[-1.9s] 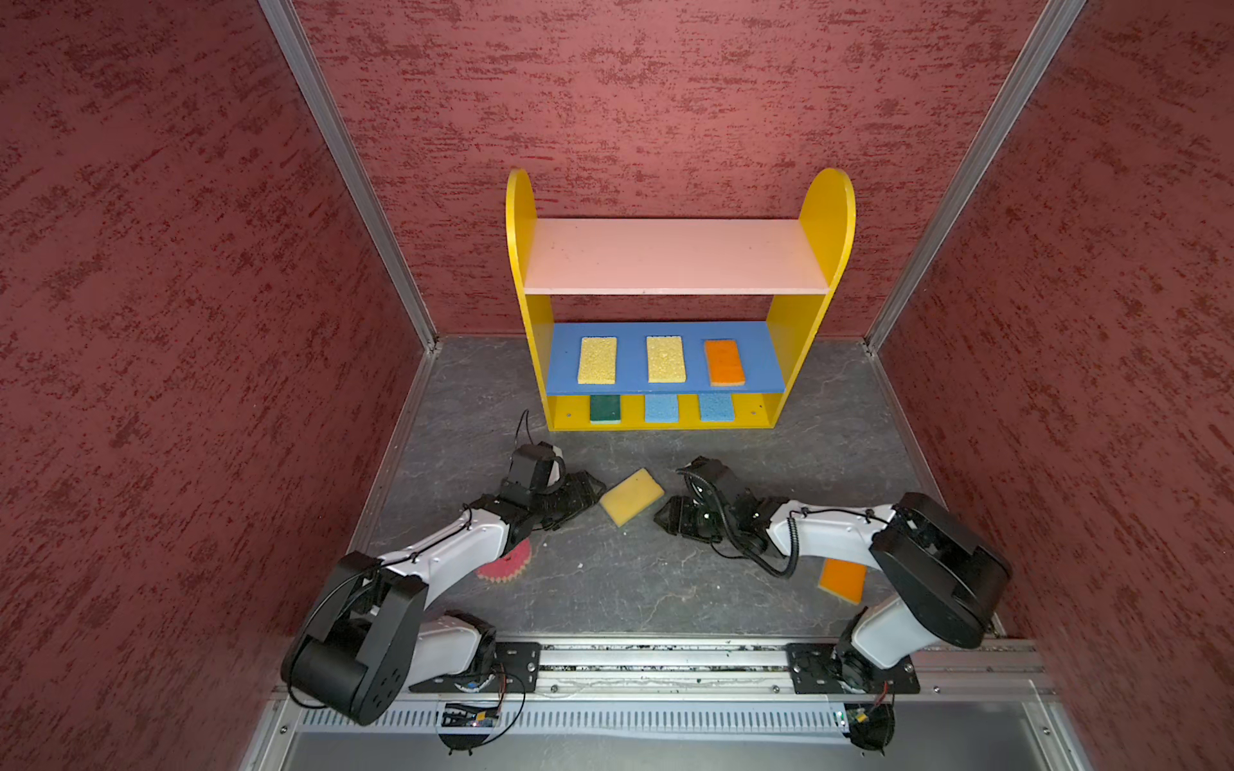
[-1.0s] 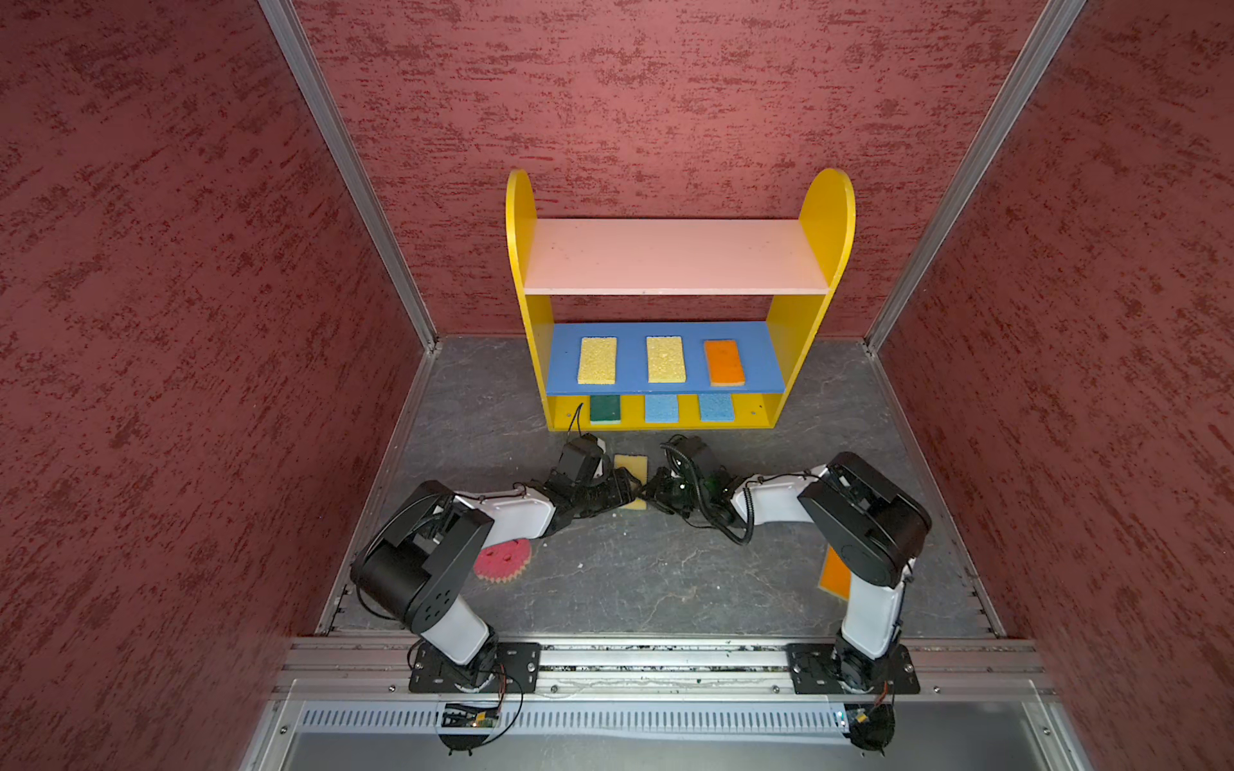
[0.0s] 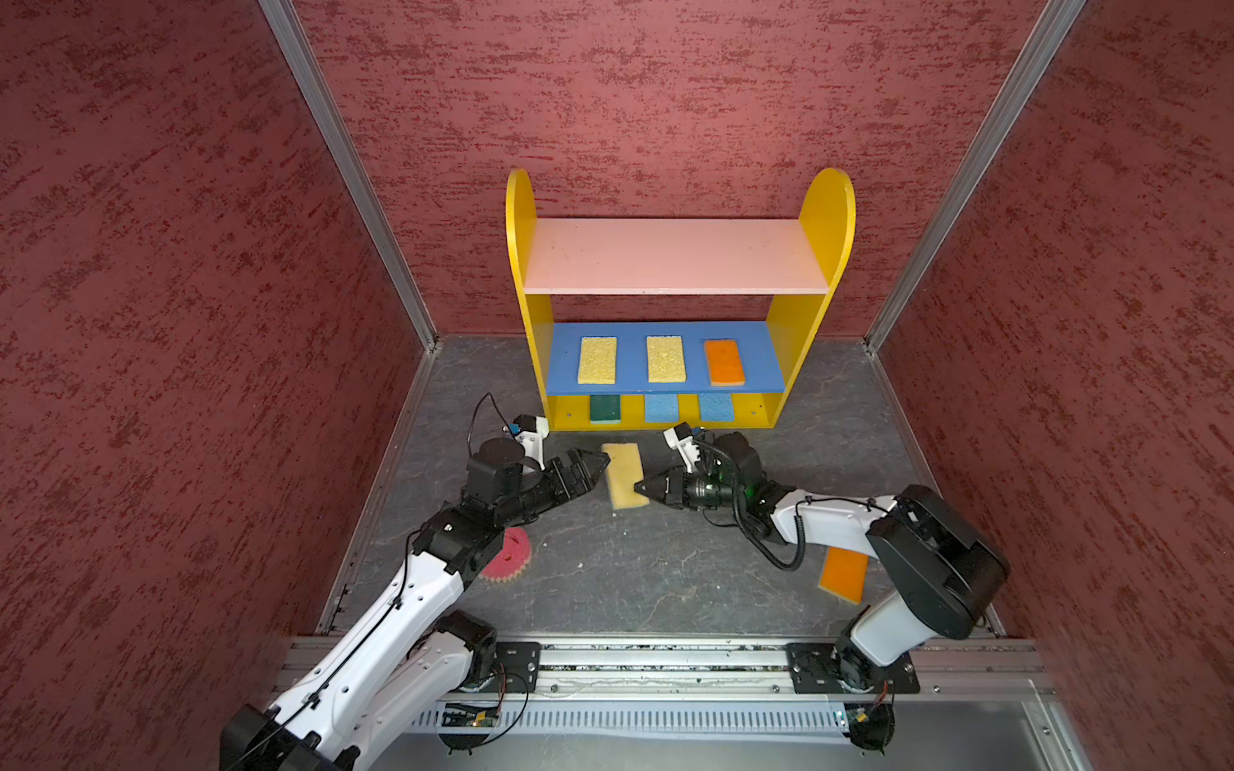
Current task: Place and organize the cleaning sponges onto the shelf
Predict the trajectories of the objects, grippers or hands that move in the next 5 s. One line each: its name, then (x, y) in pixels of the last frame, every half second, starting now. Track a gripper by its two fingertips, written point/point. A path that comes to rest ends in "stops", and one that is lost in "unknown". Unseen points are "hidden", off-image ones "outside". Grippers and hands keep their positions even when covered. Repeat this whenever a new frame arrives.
yellow and green sponge: (625, 476) (612, 491) (609, 493) (606, 493) (601, 492) (596, 454) (589, 391) (583, 330) (575, 274) (573, 247) (587, 254)
robot's left gripper: (576, 475)/(608, 459) (606, 483)/(618, 477) (612, 476)/(616, 474) (602, 479)/(606, 477) (600, 481)/(604, 478) (586, 485)/(619, 464) (536, 476)/(571, 457) (518, 490)/(557, 474) (522, 413)/(564, 403) (528, 262)/(566, 243) (562, 255)/(592, 231)
robot's right gripper: (634, 489)/(634, 489) (617, 506)/(617, 506) (623, 496)/(638, 496) (601, 512)/(646, 483) (580, 527)/(613, 494) (609, 509)/(610, 508) (623, 463)/(623, 463) (590, 331)/(591, 331) (572, 266)/(573, 266) (576, 257)/(580, 257) (578, 251)/(599, 256)

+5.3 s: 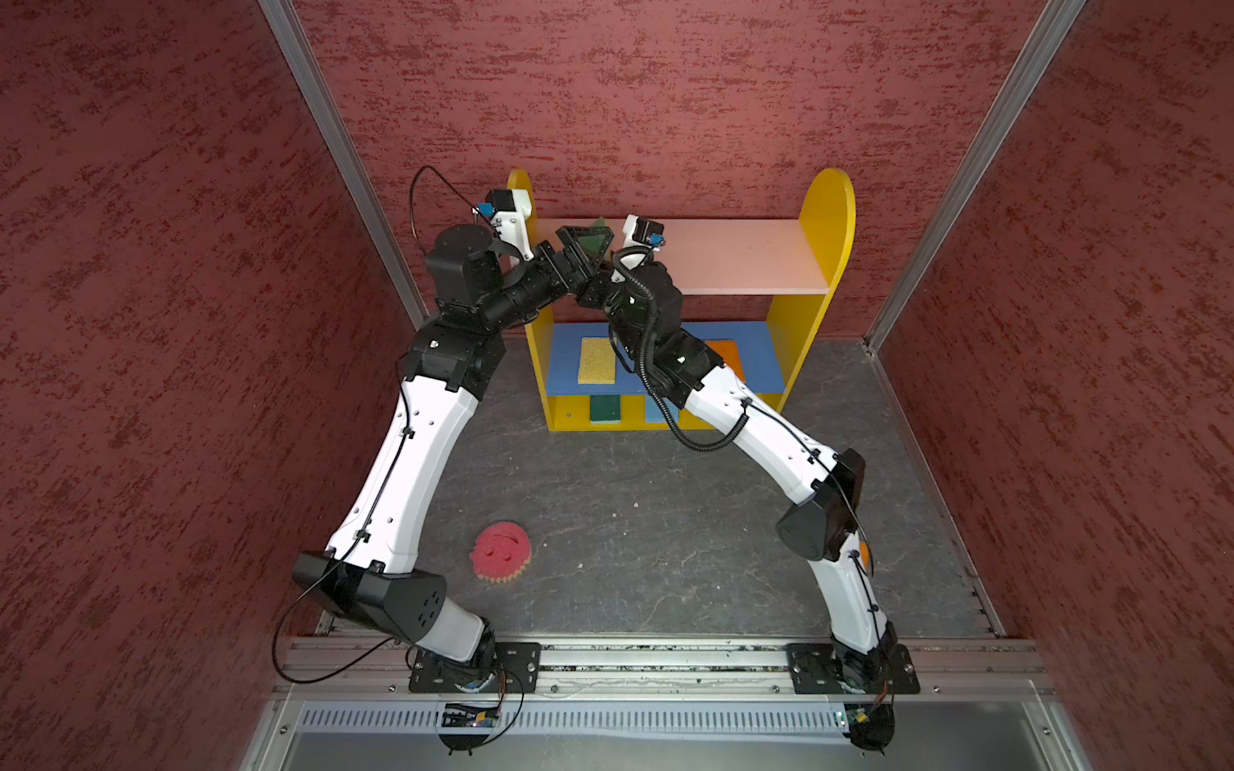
robot's left gripper: (580, 255)/(610, 233) (578, 257)/(612, 236) (545, 262)/(576, 240) (565, 278)/(590, 260) (580, 285)/(604, 268) (584, 280)/(607, 263) (588, 278)/(610, 262) (581, 271)/(604, 255) (582, 272)/(605, 255) (583, 272)/(605, 256) (542, 281)/(569, 267)
robot's right gripper: (578, 245)/(609, 252) (585, 248)/(629, 256) (621, 265)/(651, 268) (622, 256)/(631, 258) (608, 264)/(616, 266) (609, 258)/(617, 261) (606, 251)/(620, 256) (627, 254)/(645, 260) (681, 241)/(690, 244) (676, 255)/(685, 258) (668, 302)/(682, 303)

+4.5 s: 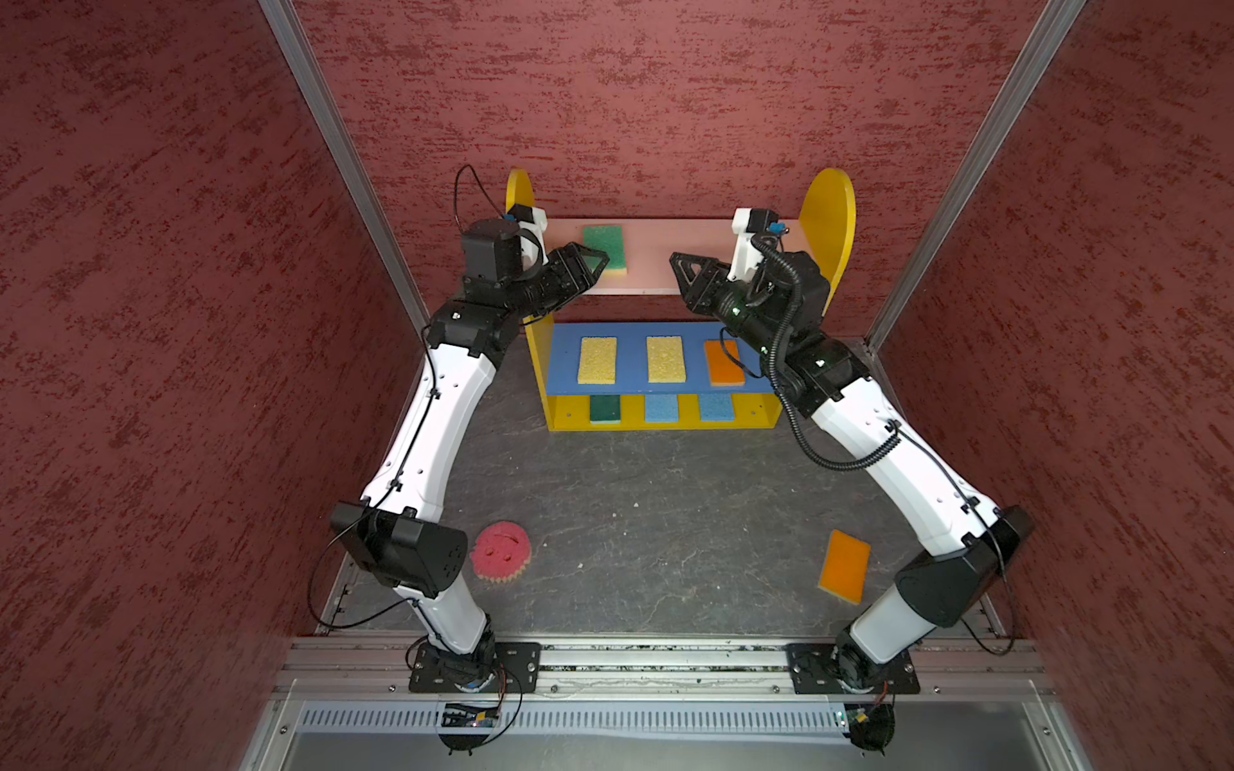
orange sponge: (845, 567) (845, 567) (845, 567) (845, 567) (845, 567) (827, 557) (726, 544) (677, 540) stops
robot's left gripper: (583, 272)/(605, 256) (534, 288)/(562, 275) (479, 442)/(513, 423) (490, 496)/(525, 471) (519, 506)/(550, 482) (530, 514)/(559, 490) (532, 513)/(558, 488) (532, 513)/(558, 487) (567, 527)/(596, 506) (605, 528)/(637, 511) (640, 527)/(673, 512)
robot's right gripper: (676, 255)/(685, 258) (666, 309)/(680, 309) (585, 472)/(604, 461) (668, 501)/(692, 499) (771, 496)/(816, 519) (800, 518)/(831, 545) (654, 510)/(696, 523) (636, 489)/(676, 498) (712, 495)/(744, 506) (692, 522)/(718, 527) (682, 534)/(708, 538)

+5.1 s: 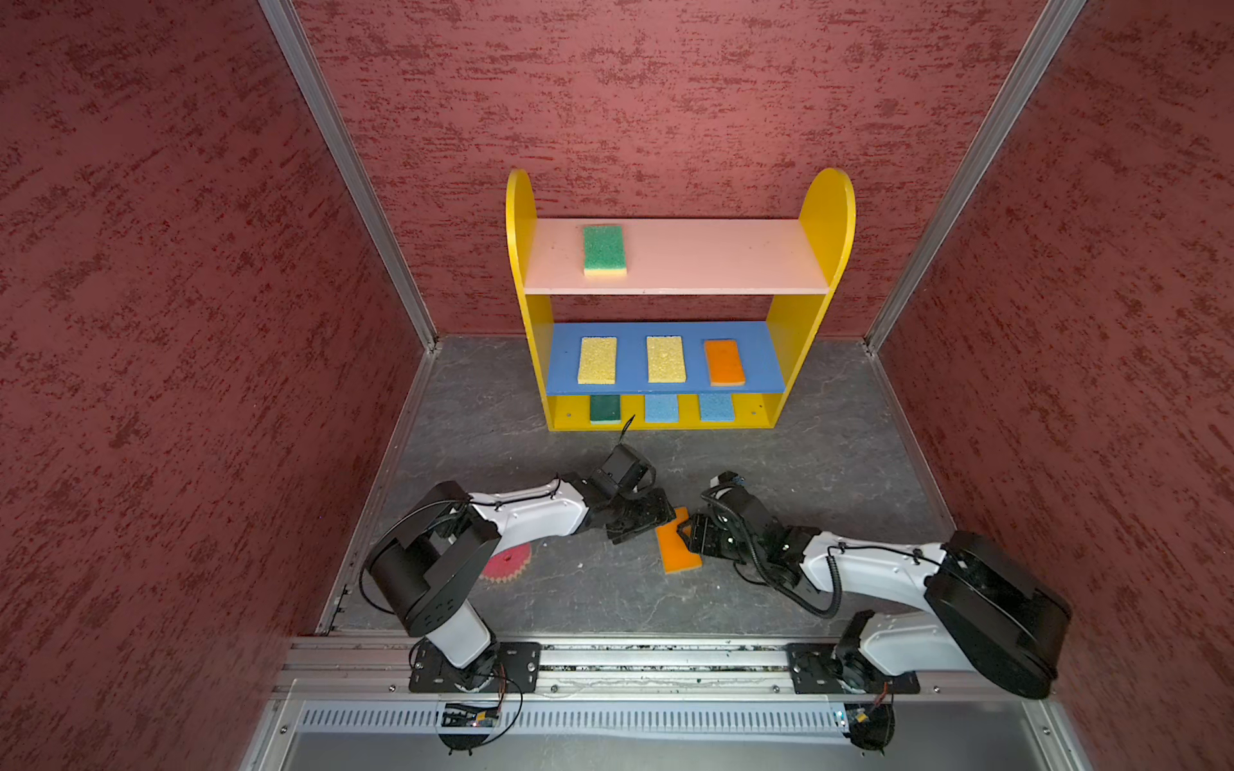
orange sponge: (677, 540) (666, 537) (666, 530) (679, 510) (690, 483) (687, 461) (685, 445) (691, 447) (678, 440) (668, 436) (665, 427)
robot's left gripper: (642, 530)/(675, 516) (649, 521)/(674, 510) (655, 521)/(676, 511) (657, 488)/(689, 474) (655, 490)/(687, 477) (685, 472)/(703, 466) (697, 453)/(699, 451) (702, 452)/(705, 450) (691, 448)/(694, 447) (680, 440)/(682, 440) (677, 431)/(678, 430)
robot's right gripper: (676, 533)/(700, 537) (658, 534)/(665, 535) (670, 534)/(670, 534) (682, 498)/(682, 498) (700, 483)/(700, 483) (684, 460)/(684, 460) (686, 444)/(695, 443) (695, 445)/(725, 444) (706, 447)/(738, 445) (673, 449)/(699, 446) (675, 462)/(688, 461)

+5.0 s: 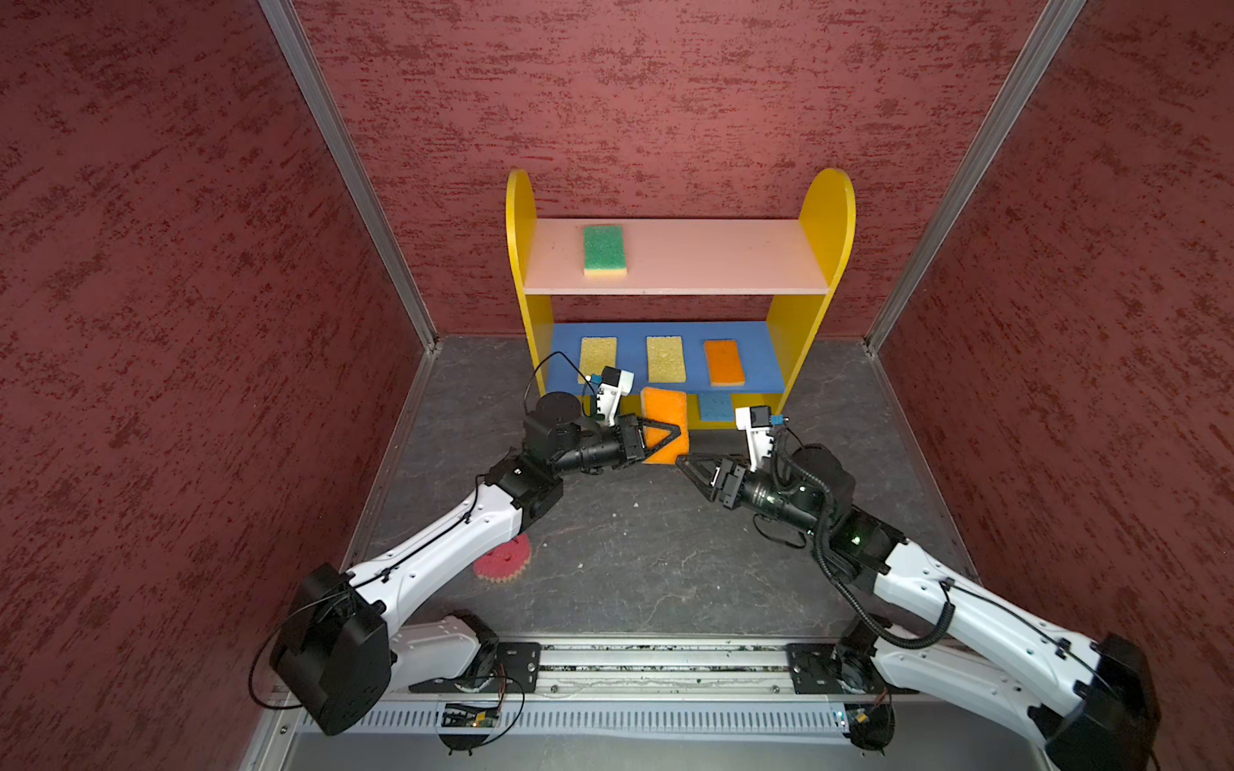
orange sponge: (665, 426) (665, 422) (671, 378) (669, 333) (668, 287) (665, 260) (666, 259) (679, 246) stops
robot's left gripper: (677, 431)/(678, 430) (679, 429)/(681, 428) (671, 433)/(693, 426) (613, 429)/(637, 424) (586, 440)/(612, 431) (564, 447)/(592, 434) stops
robot's right gripper: (675, 462)/(687, 461) (674, 454)/(674, 454) (683, 410)/(683, 410) (683, 363)/(683, 363) (685, 311)/(685, 311) (684, 282)/(684, 282) (686, 280)/(686, 280) (695, 272)/(695, 272) (699, 267)/(700, 267) (695, 264)/(705, 266) (697, 259)/(711, 263)

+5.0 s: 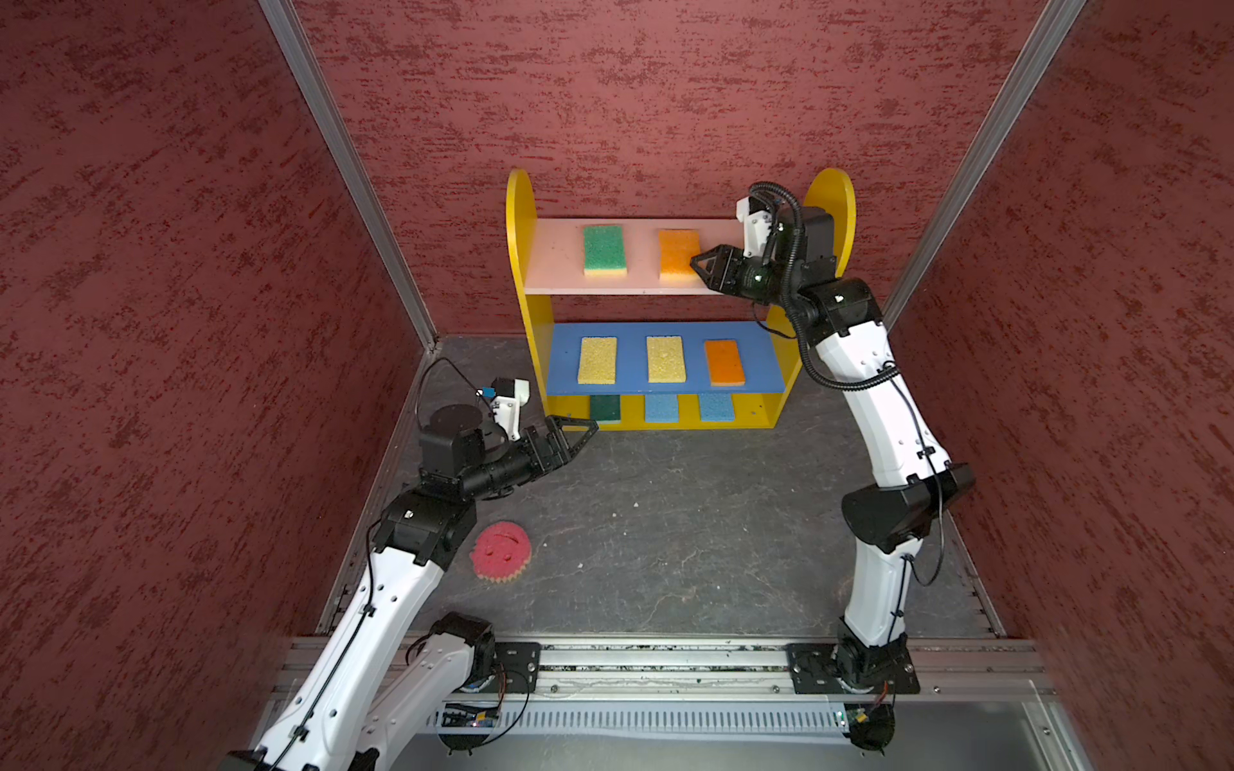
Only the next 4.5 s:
round pink smiley sponge: (501, 551) (501, 551) (501, 551) (501, 551) (501, 551) (501, 551) (501, 551) (501, 551) (523, 541) (610, 519)
robot's left gripper: (568, 441)/(594, 425) (566, 438)/(593, 422) (565, 437)/(591, 420) (564, 436)/(590, 419) (564, 436)/(590, 419) (553, 438)/(581, 419) (475, 502)/(516, 464) (462, 550)/(501, 506) (484, 583)/(522, 542) (589, 532)/(631, 510)
robot's right gripper: (697, 260)/(710, 263) (699, 261)/(714, 265) (704, 266)/(704, 266) (700, 272)/(700, 272) (699, 274)/(699, 274) (694, 282)/(694, 282) (663, 373)/(669, 372) (667, 453)/(685, 447) (674, 453)/(692, 447) (706, 456)/(726, 452)

